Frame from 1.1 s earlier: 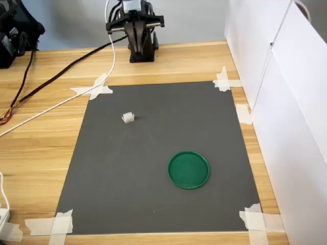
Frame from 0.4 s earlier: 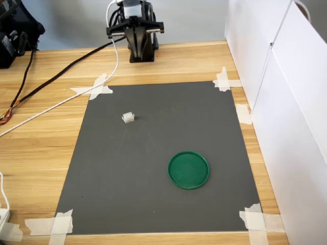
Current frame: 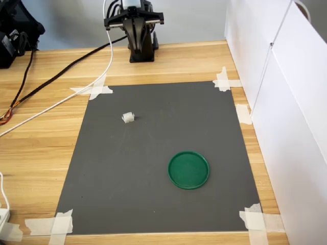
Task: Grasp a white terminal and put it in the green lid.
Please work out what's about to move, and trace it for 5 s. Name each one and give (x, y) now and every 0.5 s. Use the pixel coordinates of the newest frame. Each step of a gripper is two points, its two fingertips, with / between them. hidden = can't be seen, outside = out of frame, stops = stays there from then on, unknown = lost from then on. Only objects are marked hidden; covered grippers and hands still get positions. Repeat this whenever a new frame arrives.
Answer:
gripper: (139, 54)/(139, 54) (136, 51)/(136, 51) (132, 69)/(132, 69) (131, 78)/(131, 78) (137, 76)/(125, 81) (138, 80)/(109, 90) (136, 82)/(108, 94) (135, 93)/(108, 106) (140, 103)/(113, 116) (141, 108)/(116, 120) (140, 111)/(118, 120)

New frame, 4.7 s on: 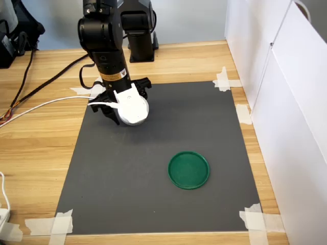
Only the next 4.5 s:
white terminal: hidden hidden hidden (159, 131) (190, 156) (187, 165) (186, 168) stops
gripper: (141, 109)/(116, 122) (137, 112)/(121, 119) (138, 111)/(126, 117) (165, 120)/(150, 129) (191, 151)/(180, 162) (190, 155)/(177, 167) (193, 143)/(173, 159) (150, 80)/(149, 80) (108, 50)/(108, 50) (123, 62)/(123, 62)

